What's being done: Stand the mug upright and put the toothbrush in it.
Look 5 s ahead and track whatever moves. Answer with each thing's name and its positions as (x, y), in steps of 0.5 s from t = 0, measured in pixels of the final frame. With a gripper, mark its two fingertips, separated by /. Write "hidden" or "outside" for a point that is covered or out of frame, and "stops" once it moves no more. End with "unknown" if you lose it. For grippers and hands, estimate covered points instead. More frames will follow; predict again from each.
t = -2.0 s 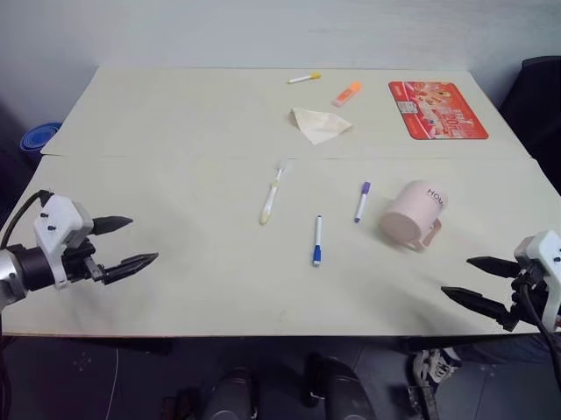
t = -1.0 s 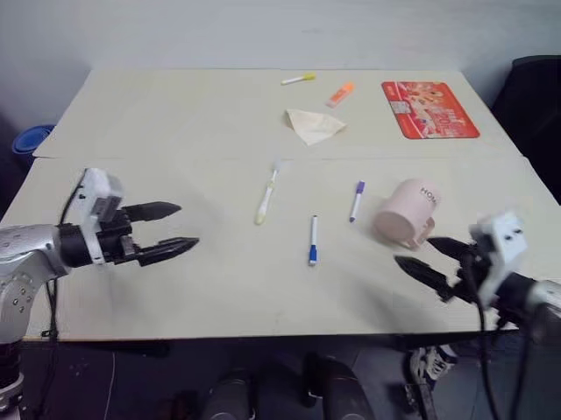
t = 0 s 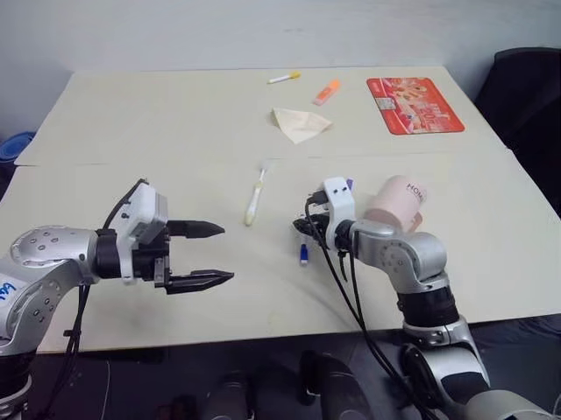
pink mug: (396, 208) (401, 209) (407, 213) (400, 209) (400, 209) (393, 208) (398, 209) (406, 212) (432, 220) (427, 218) (422, 215)
white and yellow toothbrush: (257, 193) (262, 193) (266, 192) (260, 192) (262, 192) (256, 193) (256, 193) (252, 194) (270, 192) stops
blue-capped marker: (304, 241) (335, 225) (502, 186) (453, 242) hidden hidden hidden hidden (461, 247) (458, 245) (455, 242)
purple-capped marker: (346, 199) hidden (355, 201) (349, 199) (350, 199) (345, 199) (346, 199) (341, 198) (490, 83) (480, 139) (469, 195)
left gripper: (225, 231)/(235, 275) (235, 221)/(244, 265) (262, 210)/(268, 255) (269, 205)/(274, 253) (264, 206)/(271, 252) (260, 202)/(269, 249) (259, 199)/(268, 245) (259, 193)/(269, 240) (269, 199)/(276, 246) (280, 198)/(285, 246) (290, 197)/(293, 246)
right gripper: (302, 222)/(293, 223) (318, 211)/(312, 213) (504, 161)/(498, 165) (461, 215)/(453, 219) (375, 172)/(366, 175) (344, 176)/(332, 178) (346, 192)/(336, 195) (336, 186)/(330, 187) (486, 80)/(481, 84) (472, 129)/(467, 133) (457, 179)/(452, 183)

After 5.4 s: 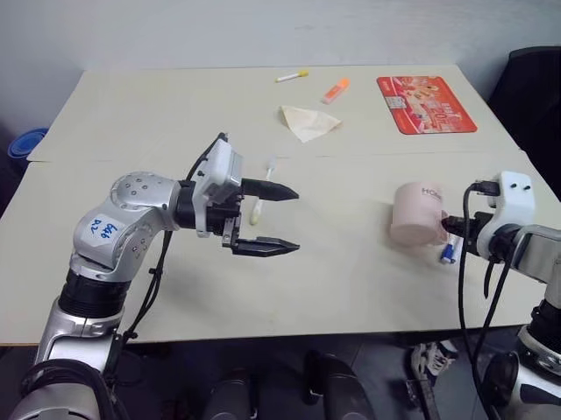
pink mug: (418, 213) (405, 210) (396, 209) (385, 210) (374, 210) (338, 200) (317, 212) (314, 221) (318, 220) (322, 221) (327, 221)
white and yellow toothbrush: (264, 191) (264, 191) (263, 191) (261, 192) (259, 192) (258, 192) (258, 192) (258, 192) (265, 192) (268, 192) (274, 178)
left gripper: (299, 196)/(300, 247) (297, 195)/(299, 245) (295, 193)/(297, 243) (291, 191)/(294, 240) (287, 189)/(290, 237) (254, 181)/(264, 226) (238, 180)/(251, 224) (243, 184)/(255, 226) (255, 175)/(264, 198) (277, 180)/(283, 184) (283, 173)/(289, 176)
right gripper: (445, 219)/(441, 222) (431, 220)/(426, 223) (423, 209)/(419, 213) (411, 208)/(407, 211) (399, 206)/(395, 210) (364, 189)/(359, 192) (344, 193)/(338, 200) (358, 208)/(341, 224) (368, 189)/(345, 218) (356, 186)/(333, 218) (358, 185)/(332, 221)

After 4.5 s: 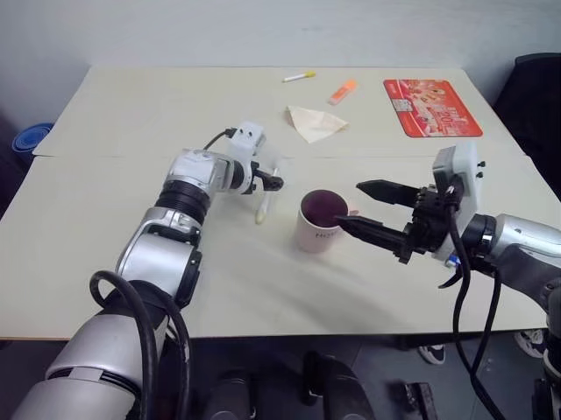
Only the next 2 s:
white and yellow toothbrush: (268, 192) (274, 178) (273, 116) (334, 133) (348, 178)
left gripper: (277, 180)/(283, 184) (283, 173)/(289, 176) (280, 104)/(283, 108) (339, 124)/(344, 130) (353, 137)/(366, 149)
right gripper: (356, 186)/(333, 218) (358, 185)/(332, 221) (390, 190)/(362, 221) (405, 191)/(376, 218) (408, 185)/(378, 210)

